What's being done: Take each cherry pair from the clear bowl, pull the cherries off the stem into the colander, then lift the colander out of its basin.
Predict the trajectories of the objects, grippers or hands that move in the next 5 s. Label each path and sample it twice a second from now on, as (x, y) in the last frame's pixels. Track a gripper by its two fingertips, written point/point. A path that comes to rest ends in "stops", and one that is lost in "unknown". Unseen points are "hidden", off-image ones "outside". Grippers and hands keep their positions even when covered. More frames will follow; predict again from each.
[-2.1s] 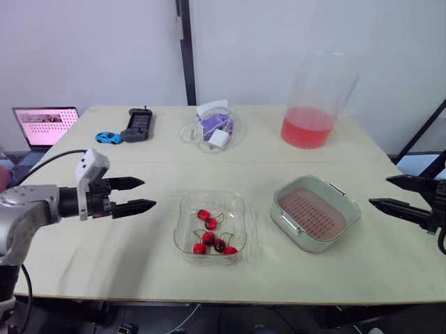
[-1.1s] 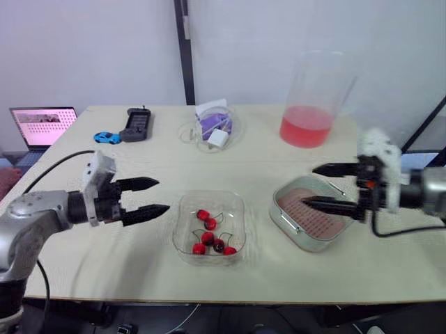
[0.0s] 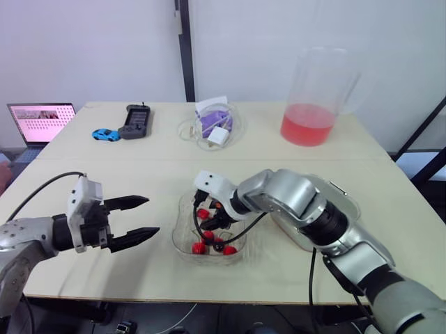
red cherry: (210, 223) (212, 225) (212, 225) (212, 224) (212, 224) (212, 223) (213, 222) (213, 221) (208, 202) (199, 172) (194, 160)
red cherry: (203, 214) (205, 217) (205, 220) (200, 222) (198, 223) (198, 223) (199, 223) (200, 222) (194, 203) (184, 173) (179, 162)
green forked cherry stem: hidden hidden hidden (210, 215) (210, 215) (211, 215) (212, 214) (211, 213) (206, 192) (196, 159) (192, 146)
left gripper: (149, 200)/(160, 228) (149, 197)/(160, 226) (150, 195)/(161, 223) (155, 193)/(166, 221) (158, 195)/(168, 224) (161, 200)/(168, 230) (162, 203)/(169, 234) (162, 203)/(169, 234) (169, 184)/(176, 212) (181, 152)/(189, 175) (189, 139)/(195, 154)
right gripper: (211, 213)/(199, 226) (214, 216)/(205, 227) (217, 218)/(208, 227) (219, 218)/(209, 224) (219, 217)/(207, 225) (218, 217)/(204, 227) (217, 216)/(204, 228) (217, 216)/(209, 229) (211, 197)/(205, 210) (199, 167)/(194, 179) (194, 155)/(190, 167)

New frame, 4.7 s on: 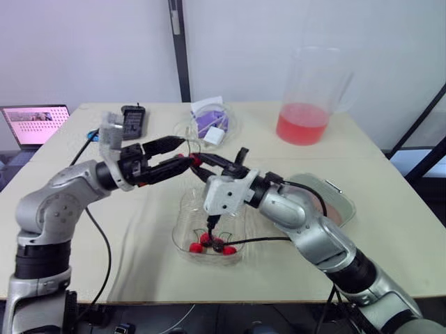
red cherry: (195, 159) (194, 161) (193, 163) (195, 166) (199, 173) (199, 177) (198, 180) (206, 186) (259, 195) (313, 204) hidden
red cherry: (180, 161) (179, 163) (178, 166) (179, 170) (182, 177) (180, 181) (179, 181) (183, 184) (183, 184) (184, 184) (187, 184)
green forked cherry stem: (192, 145) (192, 147) (192, 149) (192, 153) (196, 160) (197, 163) (196, 164) (197, 168) stops
left gripper: (185, 139)/(194, 160) (192, 139)/(197, 151) (199, 139)/(199, 141) (198, 141)/(199, 143) (204, 147)/(204, 149) (205, 152)/(206, 154) (204, 152)/(205, 154) (205, 155)/(206, 157) (205, 156)/(206, 158) (206, 156)/(206, 158) (209, 155)/(210, 157)
right gripper: (194, 154)/(190, 166) (194, 156)/(190, 168) (193, 157)/(189, 169) (206, 154)/(198, 181) (208, 160)/(195, 177) (201, 168)/(189, 180) (201, 172)/(188, 182) (206, 180)/(198, 187) (260, 184)/(253, 197) (315, 189)/(309, 206) (258, 173)/(248, 196)

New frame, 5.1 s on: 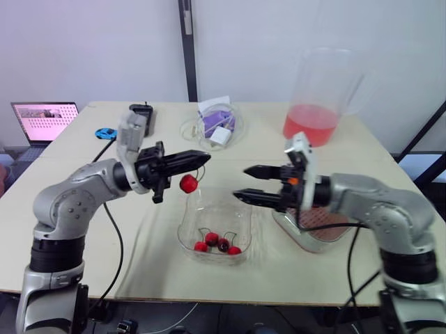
red cherry: hidden hidden hidden hidden (312, 199) (313, 199) (313, 198) (309, 195) (305, 192) hidden hidden
red cherry: (188, 184) (190, 183) (194, 180) (198, 191) (211, 208) (259, 213) (307, 217) (319, 217) (321, 217) (325, 217) (329, 218)
green forked cherry stem: (200, 170) (202, 169) (204, 167) (205, 167) (205, 170) (203, 176) (200, 182) (170, 198) (139, 215) (130, 224) (120, 233)
left gripper: (210, 154)/(210, 157) (212, 154)/(213, 156) (213, 152)/(214, 154) (214, 151)/(215, 153) (214, 152)/(215, 154) (212, 158)/(213, 160) (210, 164)/(211, 166) (181, 182)/(182, 184) (148, 197)/(150, 200) (129, 189)/(140, 197) (110, 182)/(129, 193)
right gripper: (243, 170)/(233, 193) (199, 174)/(183, 195) (199, 173)/(182, 186) (201, 185)/(185, 196) (214, 201)/(201, 214) (265, 197)/(253, 215) (316, 193)/(305, 217) (285, 175)/(279, 203) (243, 159)/(242, 190) (240, 165)/(239, 197) (237, 170)/(236, 205)

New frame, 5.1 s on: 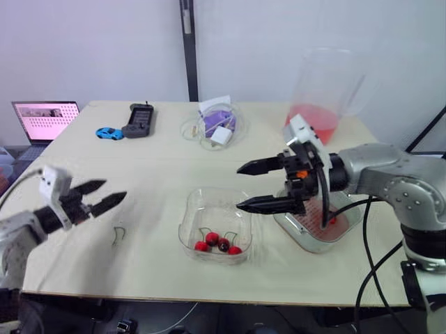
red cherry: (210, 239) (210, 239) (210, 239) (210, 239) (205, 226) (200, 214) (198, 196) (206, 161) (209, 140) (206, 140) (207, 147)
red cherry: (199, 247) (199, 247) (199, 247) (199, 247) (196, 237) (192, 227) (191, 211) (197, 171) (198, 148) (194, 148) (193, 155)
green forked cherry stem: (203, 232) (203, 232) (203, 232) (203, 232) (196, 221) (189, 209) (186, 192) (197, 153) (202, 129) (201, 128) (203, 135)
left gripper: (107, 180)/(127, 193) (154, 189)/(157, 223) (159, 197)/(164, 230) (153, 196)/(162, 229) (155, 186)/(165, 217) (157, 176)/(168, 204) (162, 163)/(174, 188) (177, 138)/(189, 157) (192, 119)/(203, 131) (202, 113)/(209, 119) (207, 120)/(209, 122)
right gripper: (236, 171)/(236, 206) (245, 178)/(242, 212) (223, 200)/(216, 230) (215, 233)/(205, 246) (210, 220)/(201, 233) (204, 207)/(197, 220) (202, 189)/(196, 203) (212, 155)/(203, 169) (217, 135)/(206, 148) (214, 135)/(203, 149) (220, 139)/(208, 153)

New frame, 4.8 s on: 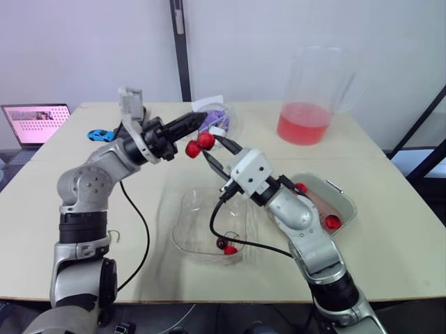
red cherry: (206, 141) (209, 158) (213, 172) (218, 180) (219, 180) (218, 182) (226, 203) (276, 190) (315, 198) hidden hidden
red cherry: (192, 149) (194, 165) (197, 178) (201, 186) (201, 187) (201, 188) (203, 188) (204, 189) (205, 189) (209, 186) (215, 182)
green forked cherry stem: (201, 128) (204, 145) (209, 159) (214, 168) (215, 168) (215, 169) (214, 173) (214, 175) (215, 175) (218, 172) (224, 166)
left gripper: (206, 113)/(208, 114) (209, 132)/(211, 134) (215, 148)/(216, 150) (221, 157)/(222, 159) (221, 157)/(222, 159) (220, 158)/(221, 160) (222, 159)/(223, 161) (223, 159)/(224, 161) (224, 159)/(225, 161) (227, 156)/(228, 158) (232, 151)/(233, 153)
right gripper: (213, 135)/(202, 150) (229, 144)/(217, 158) (234, 158)/(217, 170) (222, 174)/(203, 182) (223, 177)/(208, 184) (222, 177)/(208, 183) (230, 199)/(217, 206) (280, 186)/(268, 193) (320, 185)/(307, 197) (286, 186)/(271, 202) (220, 173)/(202, 189)

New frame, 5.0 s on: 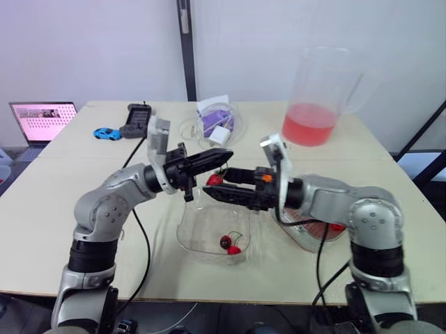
red cherry: hidden hidden hidden hidden (316, 205) (318, 210) (320, 215) (322, 221) (324, 222) (324, 222) (321, 221)
red cherry: (215, 182) (213, 182) (215, 185) (236, 199) (294, 188) hidden hidden hidden hidden (313, 197) hidden
green forked cherry stem: (224, 166) (223, 167) (222, 168) (224, 171) (214, 175) (185, 194) (152, 217) (119, 240) (112, 247) (111, 250) (108, 251)
left gripper: (232, 151)/(233, 153) (232, 151)/(233, 153) (232, 151)/(233, 153) (234, 151)/(236, 153) (225, 156)/(226, 158) (196, 176)/(197, 178) (162, 201)/(163, 203) (127, 225)/(129, 227) (106, 212)/(118, 218) (121, 193)/(134, 211) (160, 185)/(162, 217)
right gripper: (220, 173)/(202, 189) (215, 174)/(198, 185) (214, 180)/(198, 187) (235, 194)/(222, 202) (293, 183)/(282, 192) (290, 180)/(284, 196) (271, 179)/(273, 203) (252, 178)/(262, 211) (254, 183)/(264, 216) (254, 185)/(259, 218) (247, 183)/(245, 216)

